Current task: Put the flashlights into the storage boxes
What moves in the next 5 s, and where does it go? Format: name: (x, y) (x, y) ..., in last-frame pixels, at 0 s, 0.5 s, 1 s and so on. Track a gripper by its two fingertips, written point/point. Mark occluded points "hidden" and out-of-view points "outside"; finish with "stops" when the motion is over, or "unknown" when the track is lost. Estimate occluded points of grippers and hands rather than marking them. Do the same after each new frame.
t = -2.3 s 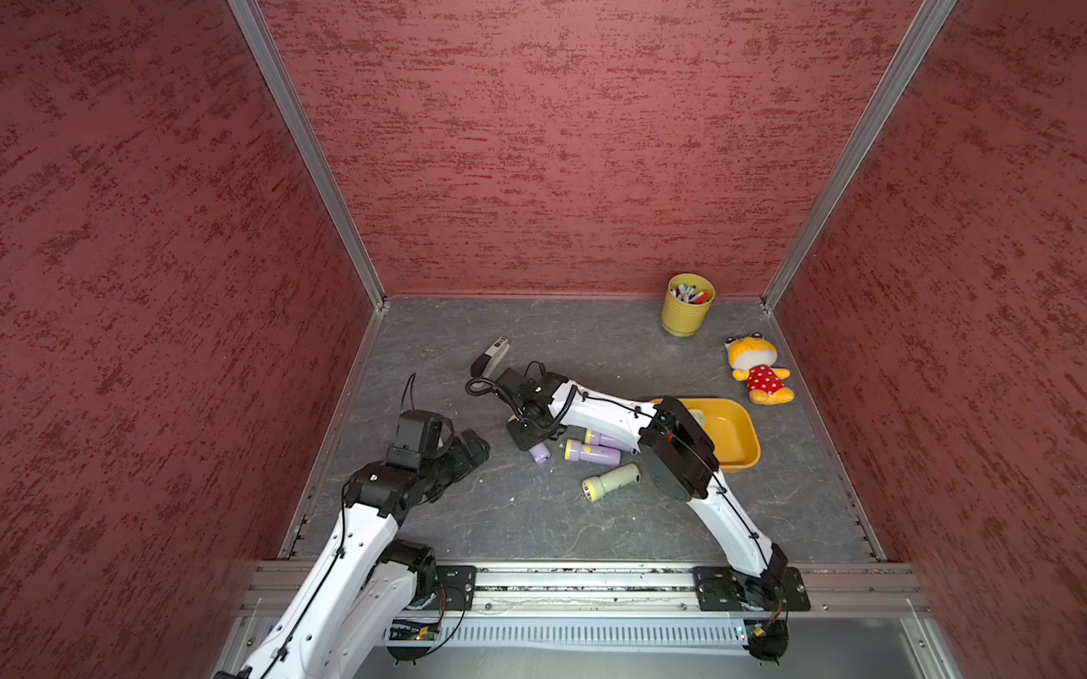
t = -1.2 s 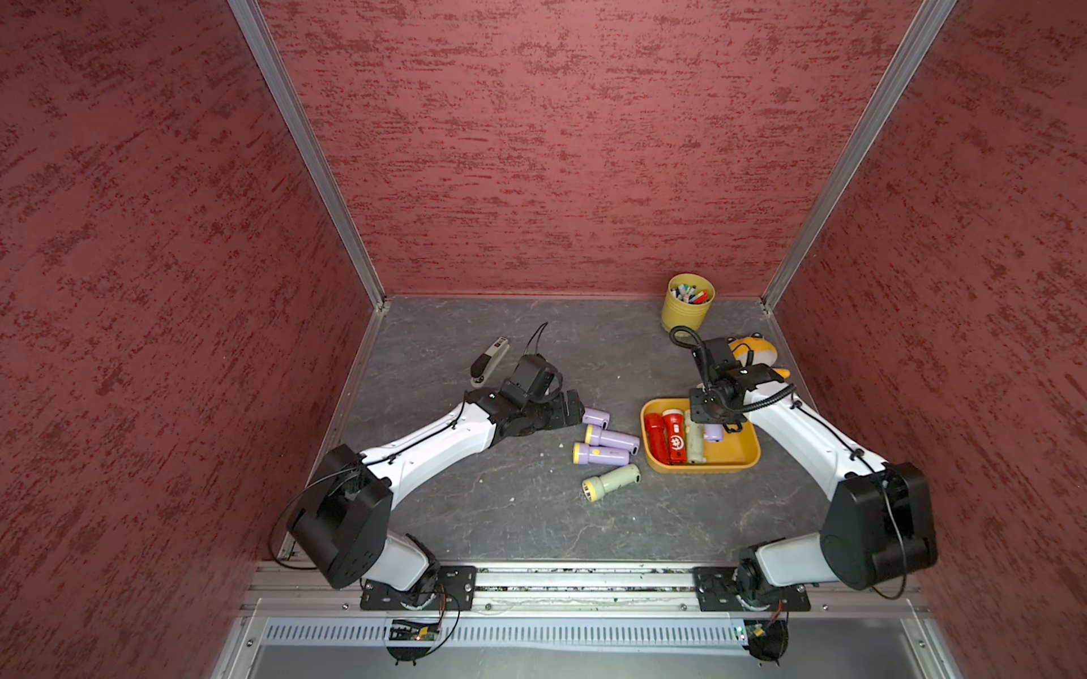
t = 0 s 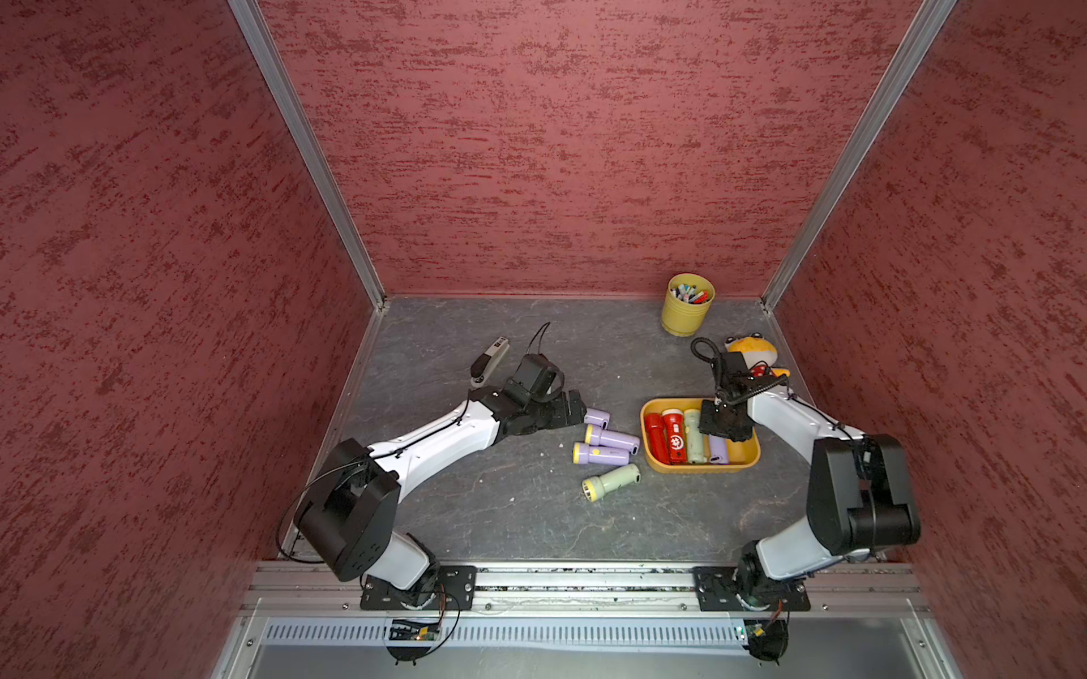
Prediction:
robot's left gripper: (546, 418)/(585, 410) (545, 420)/(583, 412) (544, 418)/(583, 411) (544, 417)/(582, 410) (528, 426)/(566, 415) (505, 450)/(541, 436) stops
robot's right gripper: (706, 428)/(727, 433) (707, 413)/(739, 428) (695, 419)/(722, 435) (693, 419)/(721, 435) (682, 391)/(711, 398) (618, 425)/(633, 405) (612, 469)/(610, 448) (617, 489)/(612, 468) (614, 492)/(609, 469) (615, 495)/(609, 475) (611, 487)/(609, 469)

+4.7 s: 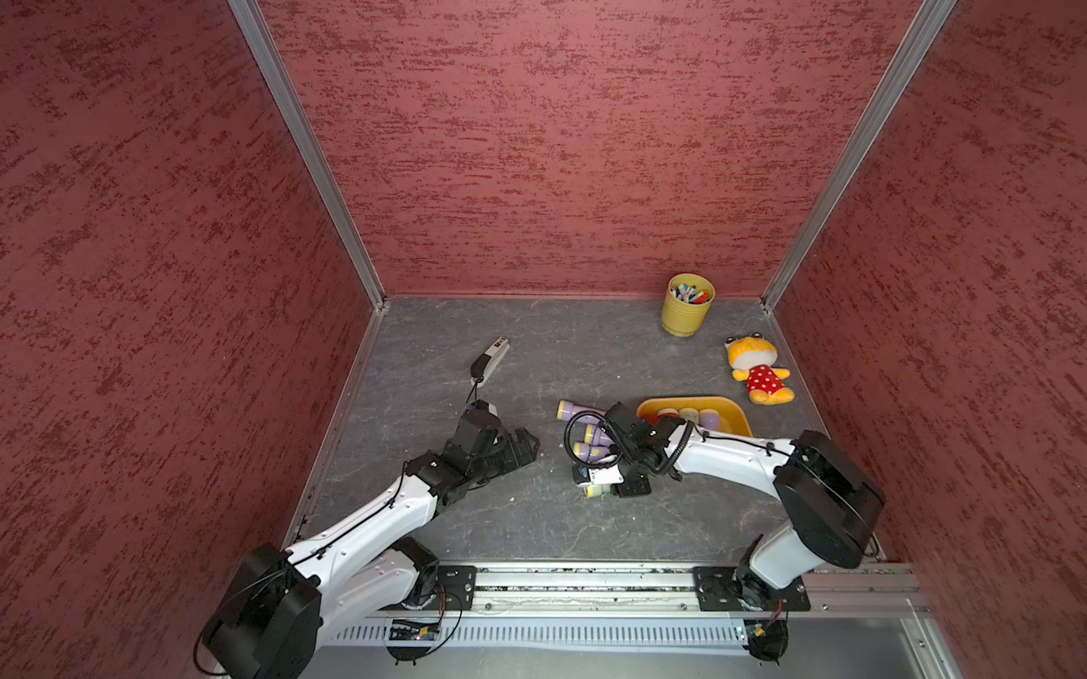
green flashlight with yellow head: (611, 482) (616, 453) (663, 420) (663, 430) (657, 433) (656, 433) (660, 434) (666, 436) stops
robot's left gripper: (504, 458)/(538, 443) (509, 451)/(544, 437) (529, 439)/(564, 430) (538, 435)/(572, 428) (544, 435)/(578, 430) stops
robot's right gripper: (614, 494)/(610, 476) (601, 458)/(605, 441) (646, 418)/(662, 417) (649, 432)/(664, 435) (646, 432)/(666, 435) (648, 431)/(664, 433) (647, 436)/(663, 439) (659, 438)/(674, 440) (661, 439)/(677, 440) stops

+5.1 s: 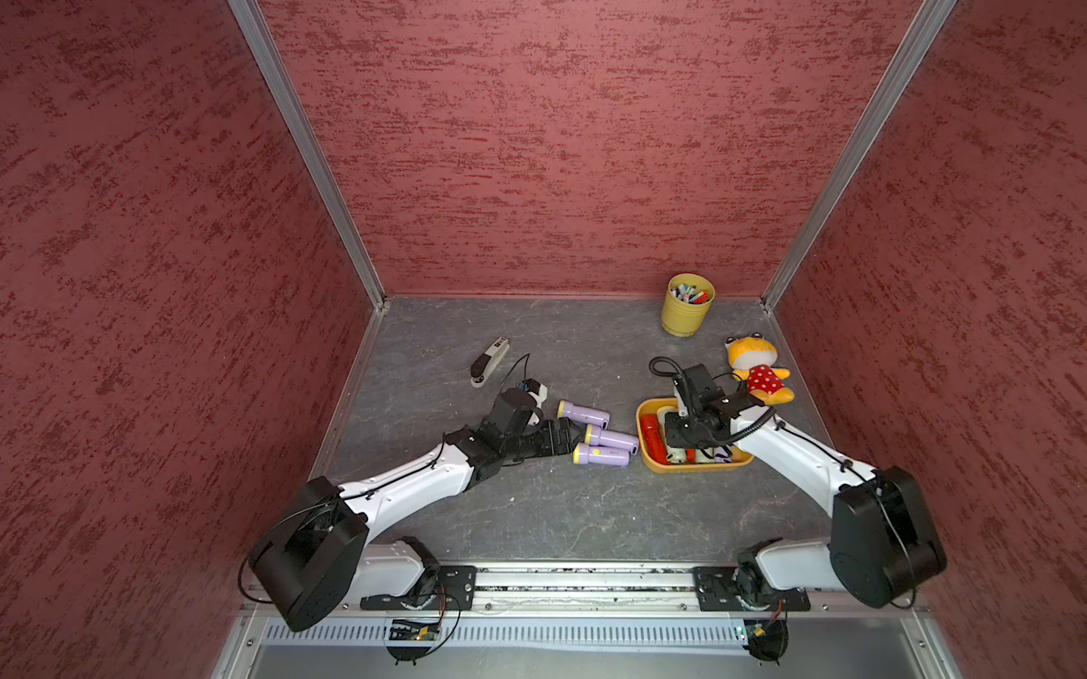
robot's left gripper: (549, 438)/(583, 434) (547, 438)/(582, 434) (547, 438)/(582, 434) (547, 437)/(582, 433) (546, 435)/(581, 431) (534, 427)/(568, 421) (511, 434)/(543, 422) (495, 439)/(525, 426) (494, 440)/(522, 429) (474, 435)/(505, 417) (471, 436)/(502, 417)
robot's right gripper: (669, 437)/(683, 437) (669, 438)/(682, 438) (681, 429)/(702, 431) (705, 428)/(718, 432) (704, 428)/(718, 432) (691, 396)/(710, 398) (612, 399)/(627, 387) (576, 413)/(588, 395) (575, 422)/(587, 404) stops

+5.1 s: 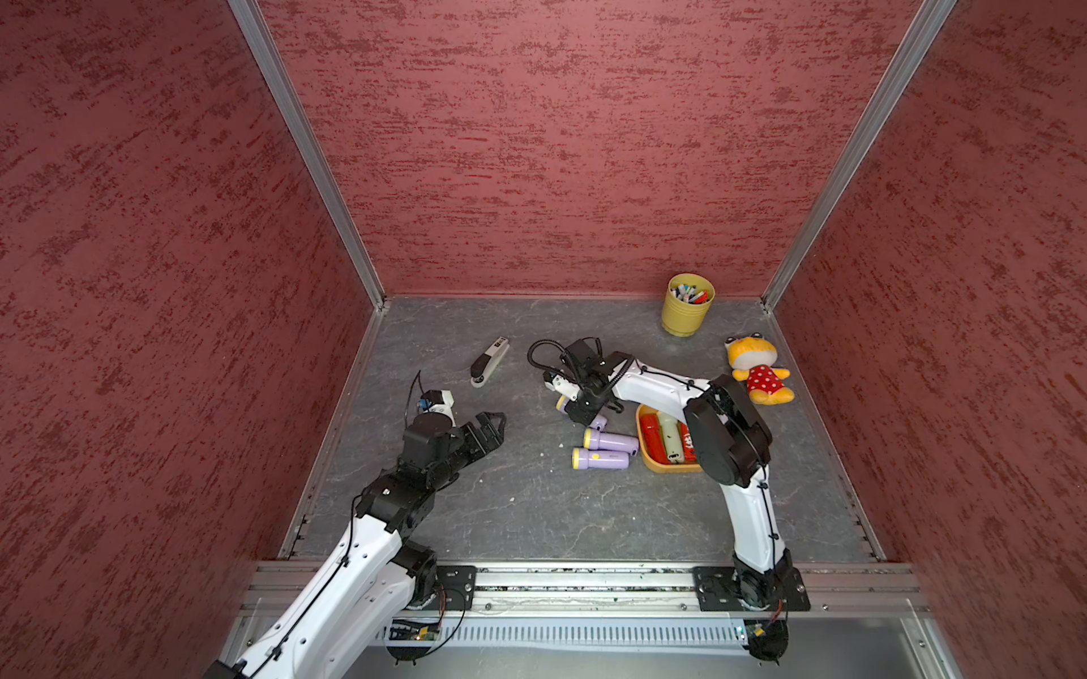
purple flashlight: (581, 411) (628, 417) (678, 424) (695, 436) (678, 426) (667, 427) (665, 430) stops
robot's left gripper: (472, 435)/(504, 417) (526, 403)/(563, 400) (568, 407)/(604, 410) (566, 414)/(602, 416) (563, 415)/(599, 415) (563, 415)/(599, 414) (563, 415)/(598, 415) (560, 419)/(595, 419) (557, 419)/(593, 419) (522, 442)/(557, 436) (511, 453)/(546, 445)
robot's right gripper: (574, 419)/(582, 407) (619, 365)/(633, 359) (682, 404)/(698, 407) (685, 431)/(701, 435) (670, 422)/(685, 425) (656, 419)/(671, 421) (656, 427)/(670, 428) (657, 435)/(676, 437) (658, 414)/(678, 414) (608, 429)/(622, 417) (594, 466)/(600, 445)

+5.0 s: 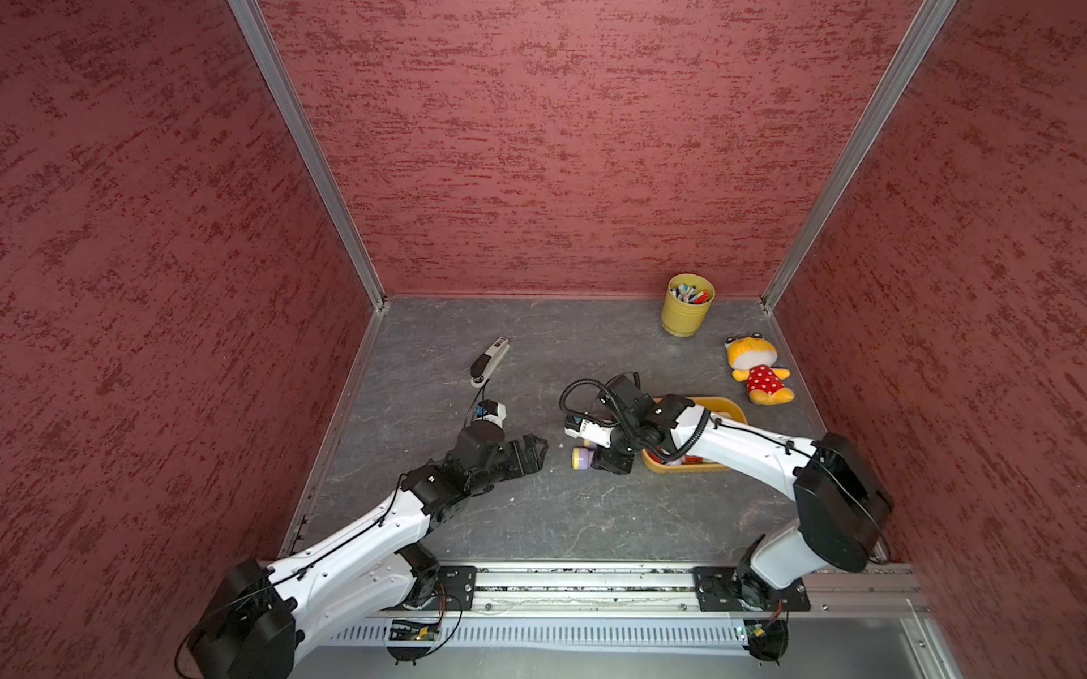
purple flashlight: (600, 458) (600, 458) (600, 458) (600, 458) (606, 445) (623, 412) (660, 419) (691, 426) (689, 436) stops
robot's left gripper: (511, 453)/(546, 445) (525, 459)/(557, 455) (526, 461)/(557, 458) (525, 459)/(554, 458) (524, 457)/(554, 457) (550, 435)/(582, 440) (581, 430)/(612, 439) (583, 431)/(614, 439) (582, 432)/(613, 440) (581, 432)/(612, 440) (554, 439)/(586, 443)
robot's right gripper: (594, 466)/(600, 445) (601, 469)/(603, 447) (601, 472)/(603, 450) (599, 473)/(601, 452) (600, 468)/(601, 452) (617, 419)/(627, 408) (679, 415)/(695, 415) (680, 425)/(696, 427) (679, 435)/(698, 438) (678, 422)/(700, 426) (637, 395)/(657, 390)

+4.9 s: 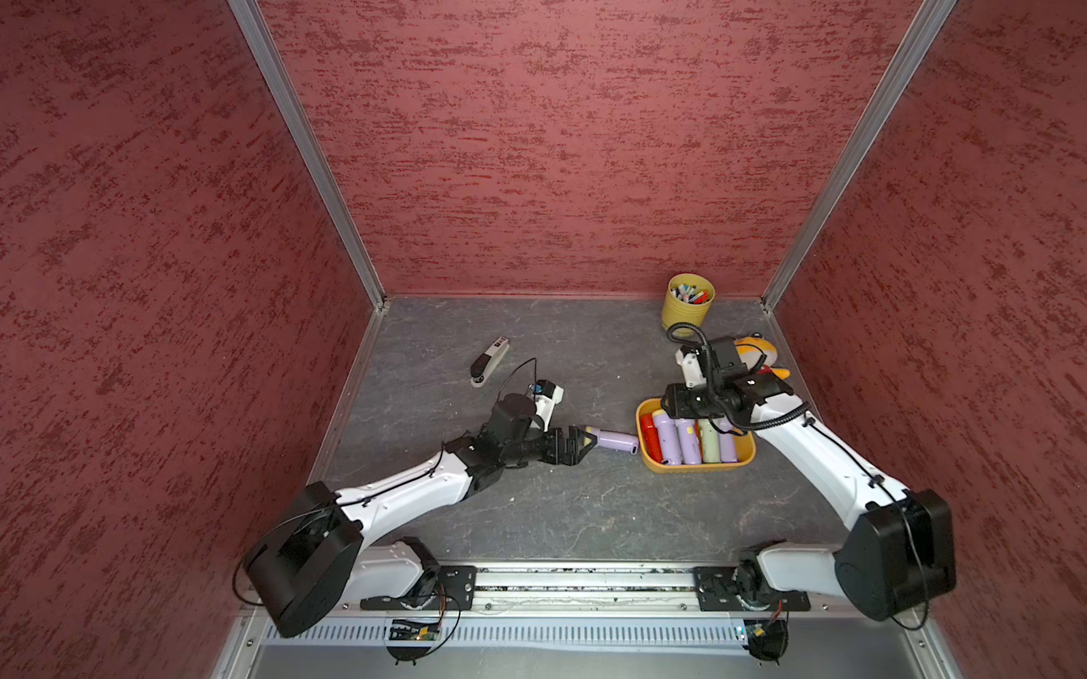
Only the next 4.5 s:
purple flashlight: (611, 440) (611, 440) (611, 440) (611, 440) (611, 444) (618, 418) (683, 409) (708, 423) (713, 426) (707, 436)
robot's left gripper: (565, 435)/(596, 441) (519, 452)/(551, 450) (516, 459)/(550, 454) (521, 454)/(555, 450) (523, 453)/(557, 448) (533, 441)/(567, 439) (564, 432)/(596, 434) stops
robot's right gripper: (661, 404)/(682, 404) (591, 422)/(608, 406) (596, 441)/(608, 420) (604, 450)/(614, 430) (607, 454)/(614, 438) (610, 426)/(619, 414) (686, 416)/(703, 413) (699, 425)/(717, 424) (706, 425)/(724, 425) (698, 431)/(722, 431)

